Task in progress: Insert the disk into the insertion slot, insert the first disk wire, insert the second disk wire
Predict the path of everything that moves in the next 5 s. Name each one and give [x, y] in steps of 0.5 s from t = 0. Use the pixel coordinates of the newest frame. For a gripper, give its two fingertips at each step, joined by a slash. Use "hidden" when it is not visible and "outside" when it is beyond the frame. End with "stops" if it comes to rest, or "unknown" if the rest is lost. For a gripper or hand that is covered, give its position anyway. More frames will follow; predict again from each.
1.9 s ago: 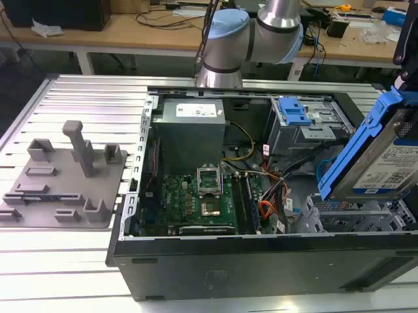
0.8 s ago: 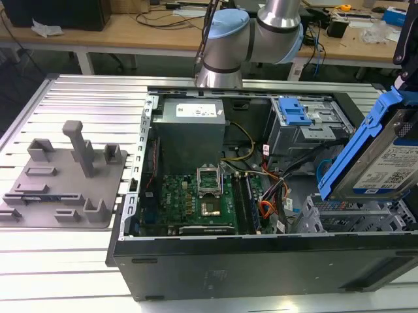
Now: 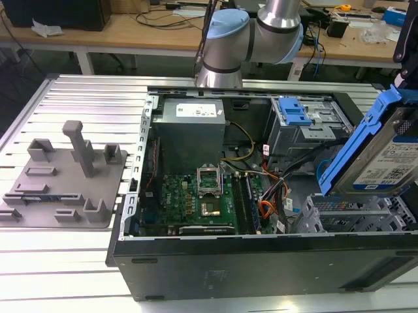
gripper: [394, 115]/[409, 133] [397, 114]/[412, 133] [400, 116]/[415, 135] [400, 116]/[415, 135] [398, 115]/[412, 133] [393, 112]/[407, 130] [390, 112]/[404, 130] [387, 115]/[400, 133] [387, 117]/[400, 134] [388, 118]/[401, 136] [386, 121]/[399, 139]

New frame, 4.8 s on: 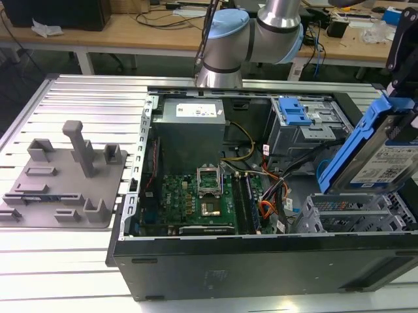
hard disk in blue caddy: [382, 145] [381, 148] [379, 151] [377, 154] [376, 156] [374, 159] [372, 162] [370, 166] [370, 168] stops
gripper: [387, 120]/[400, 137] [385, 123]/[397, 141] [383, 126]/[395, 144] [381, 129]/[394, 147] [380, 131]/[392, 149] [378, 134]/[390, 152] [376, 139]/[387, 157] [373, 143]/[384, 161] [368, 148]/[379, 166] [369, 145]/[380, 163] [372, 145]/[383, 163]

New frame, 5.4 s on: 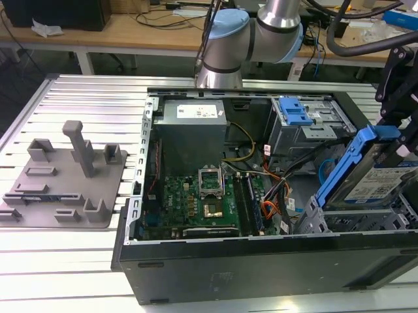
hard disk in blue caddy: [374, 168] [374, 169] [372, 172] [368, 177] [362, 187] [348, 208] [342, 217] [341, 219] stops
gripper: [375, 145]/[386, 162] [376, 145]/[387, 163] [374, 149]/[385, 167] [370, 155]/[380, 172] [365, 162]/[374, 180] [360, 168]/[370, 186] [357, 163]/[373, 193] stops

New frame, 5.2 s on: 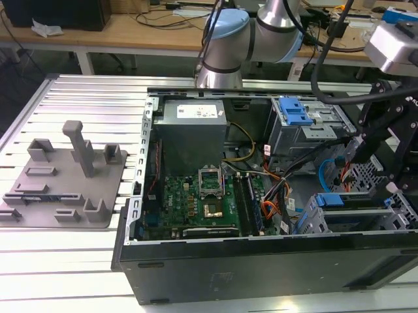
gripper: [359, 164]/[379, 197] [366, 166]/[386, 198] [367, 172]/[391, 201] [372, 177]/[398, 205] [367, 177]/[388, 204] [358, 168]/[377, 191] [364, 175]/[382, 192] [367, 176]/[376, 184] [363, 163]/[372, 170] [362, 151]/[370, 157] [362, 141]/[370, 146]

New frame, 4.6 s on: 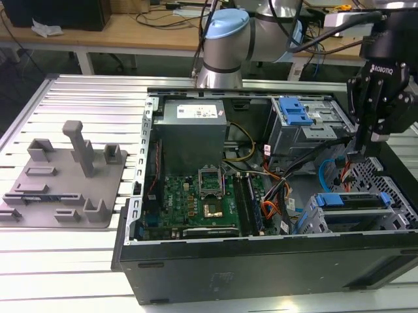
gripper: [362, 149]/[370, 154] [362, 139]/[370, 144] [363, 134]/[370, 139] [348, 139]/[354, 143] [346, 142]/[352, 146] [351, 143]/[358, 147] [355, 144]/[363, 147] [353, 142]/[361, 145] [352, 144]/[360, 146] [350, 143]/[361, 147] [349, 146]/[360, 150]

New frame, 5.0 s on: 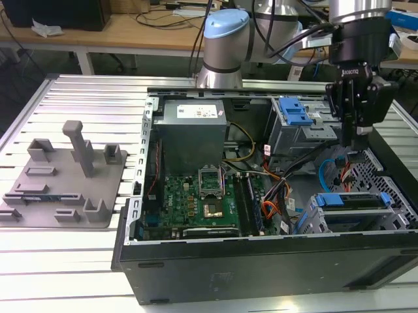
gripper: [349, 146]/[360, 150] [348, 147]/[358, 151] [352, 149]/[362, 152] [354, 150]/[364, 152] [353, 149]/[363, 152] [352, 151]/[362, 154] [352, 153]/[362, 156] [355, 155]/[365, 158] [355, 156]/[365, 158] [356, 155]/[362, 156] [354, 156]/[361, 157]

